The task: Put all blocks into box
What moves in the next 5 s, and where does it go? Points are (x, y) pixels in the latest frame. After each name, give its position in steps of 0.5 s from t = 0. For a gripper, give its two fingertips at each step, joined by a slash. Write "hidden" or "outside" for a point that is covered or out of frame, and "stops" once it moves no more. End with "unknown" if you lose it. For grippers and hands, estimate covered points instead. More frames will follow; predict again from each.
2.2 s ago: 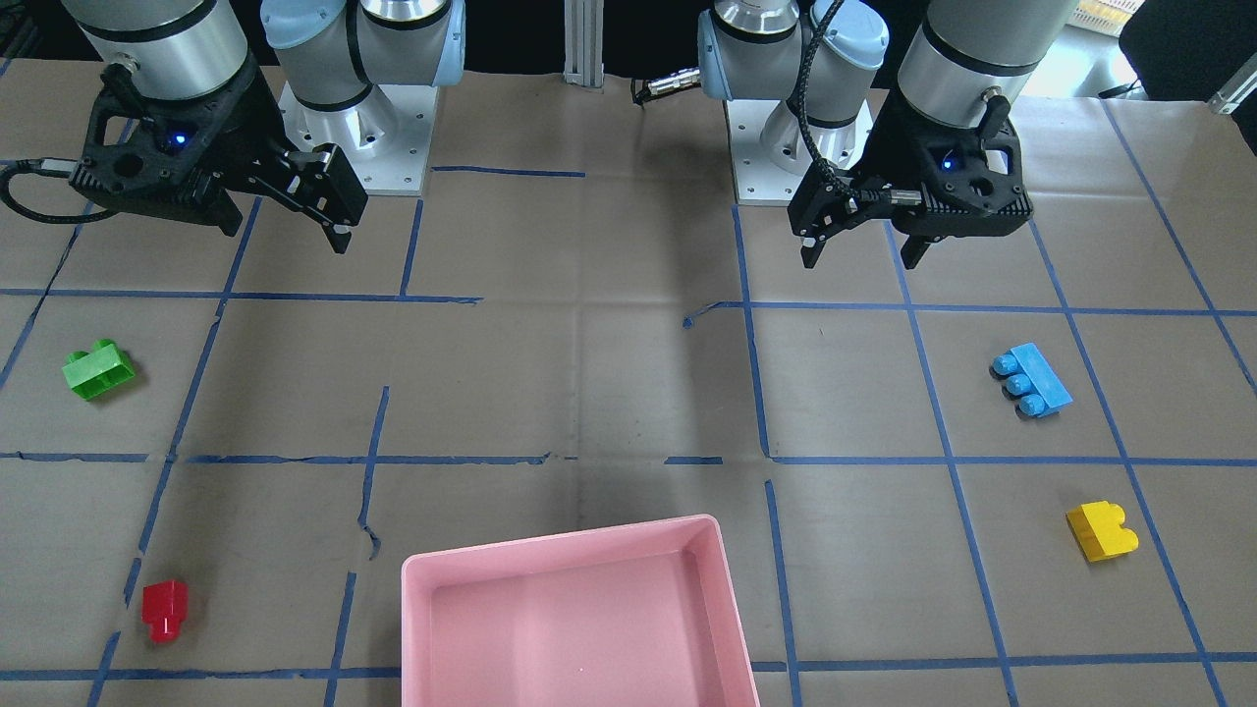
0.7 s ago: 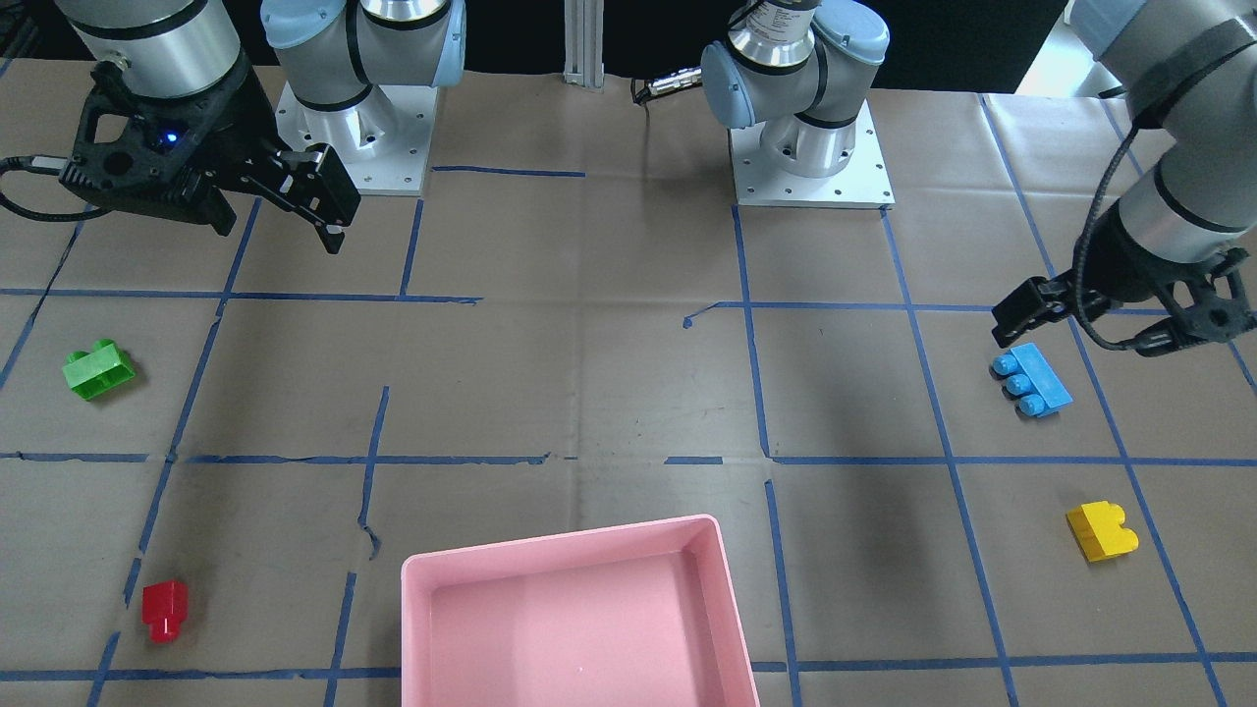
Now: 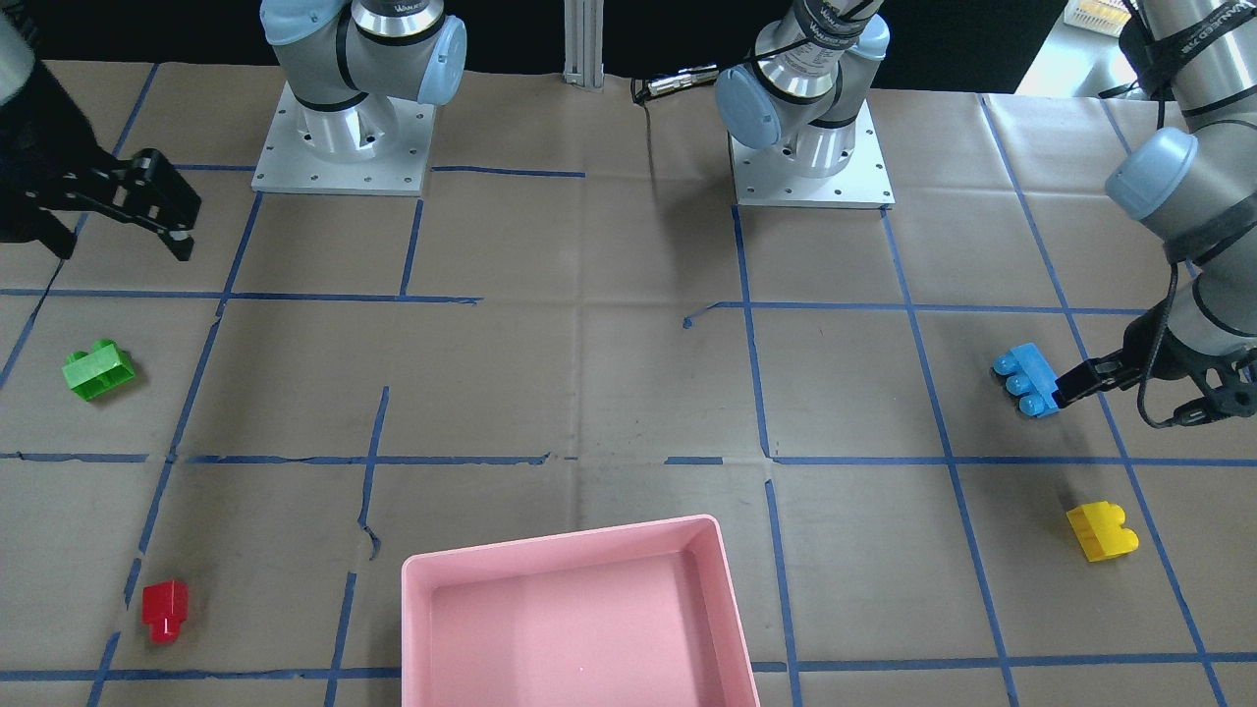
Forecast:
green block: (100, 369) (100, 369) (100, 369) (100, 369) (100, 369) (99, 369) (98, 369) (95, 371) (48, 393) (24, 425) (162, 491)
blue block: (1031, 379) (1031, 379) (1033, 379) (1035, 380) (1037, 381) (1038, 400) (1039, 422) (1002, 534) (838, 627) (681, 699) (668, 689)
robot's left gripper: (1113, 386)/(1055, 402) (1076, 400)/(1022, 414) (1062, 385)/(1006, 400) (1052, 372)/(1001, 387) (1044, 379)/(1010, 388) (1030, 396)/(1028, 397) (1026, 414)/(1024, 415) (996, 510)/(994, 510) (840, 648)/(837, 647) (644, 655)/(638, 652) (696, 653)/(625, 626)
robot's right gripper: (187, 255)/(78, 252) (46, 230)/outside (6, 227)/outside (72, 294)/outside (112, 329)/(42, 359) (121, 342)/(53, 372) (125, 346)/(61, 374) (120, 352)/(71, 373) (60, 374)/(0, 392) (23, 416)/outside (109, 473)/(38, 483)

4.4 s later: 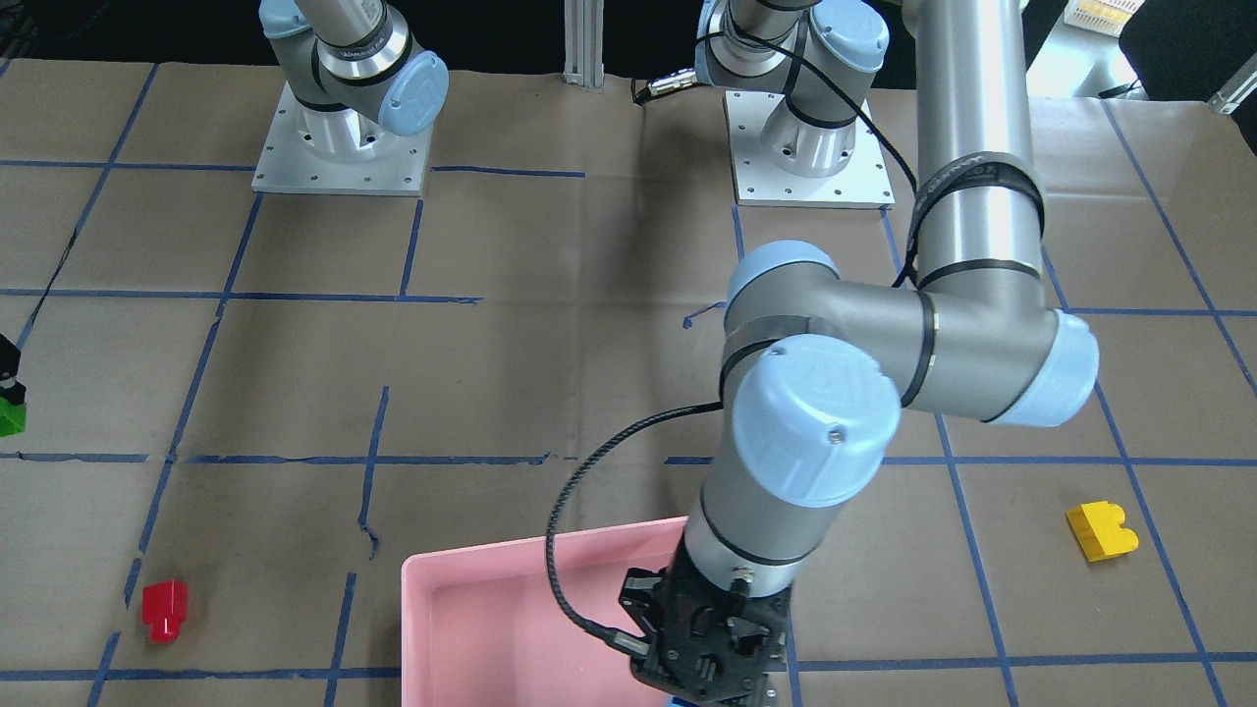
green block: (2, 414) (140, 481) (278, 547) (417, 604) (560, 638) stops
blue block: (683, 701) (670, 690) (656, 679) (646, 672) stops
yellow block: (1102, 530) (1102, 530) (1102, 530) (1102, 530) (1102, 530) (1105, 530) (1109, 530) (1101, 557) (1004, 594) (820, 589) (660, 585)
robot's left gripper: (657, 657)/(653, 656) (674, 653)/(614, 629) (940, 631)/(845, 621) (1138, 542)/(1062, 554) (1155, 517)/(1088, 529) (1140, 522)/(1079, 534) (1121, 526)/(1080, 534) (1119, 545)/(1077, 552) (1013, 610)/(955, 602) (754, 629)/(698, 600) (685, 607)/(617, 562)
robot's right gripper: (20, 409)/outside (92, 463)/(20, 474) (240, 530)/(169, 534) (480, 591)/(412, 588) (598, 606)/(521, 602) (546, 618)/(457, 612) (338, 637)/(239, 647) (188, 623)/(90, 646) (181, 607)/(91, 627) (194, 601)/(125, 616) (167, 623)/(133, 630)

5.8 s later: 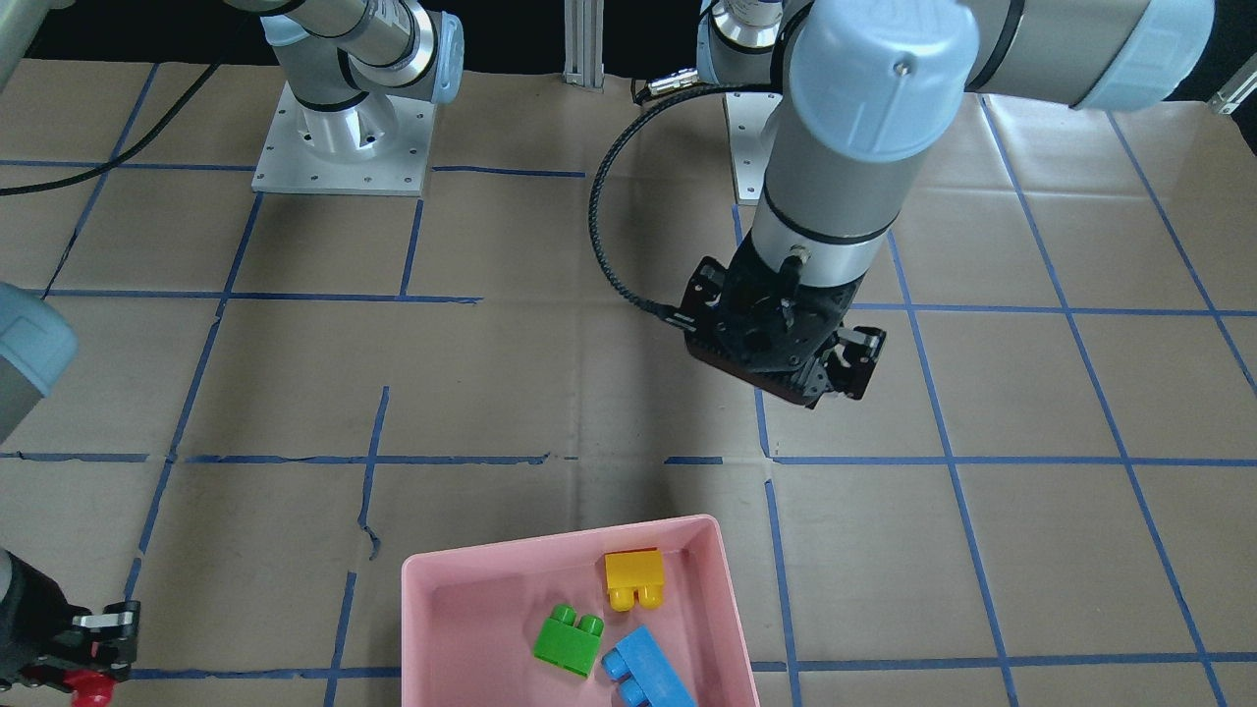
red block: (90, 679) (242, 668) (395, 656) (547, 645) (550, 644) hidden hidden hidden hidden hidden hidden
robot's left gripper: (806, 405)/(714, 362) (892, 298)/(800, 271) (902, 264)/(811, 242) stops
robot's right gripper: (128, 668)/(85, 678) (334, 658)/(292, 664) (518, 624)/(482, 626) (568, 640)/(493, 645) (573, 640)/(480, 646) (545, 634)/(449, 646) (503, 641)/(405, 670) (345, 563)/(228, 584) (292, 357)/(177, 357) (344, 248)/(241, 238) (361, 241)/(260, 232)

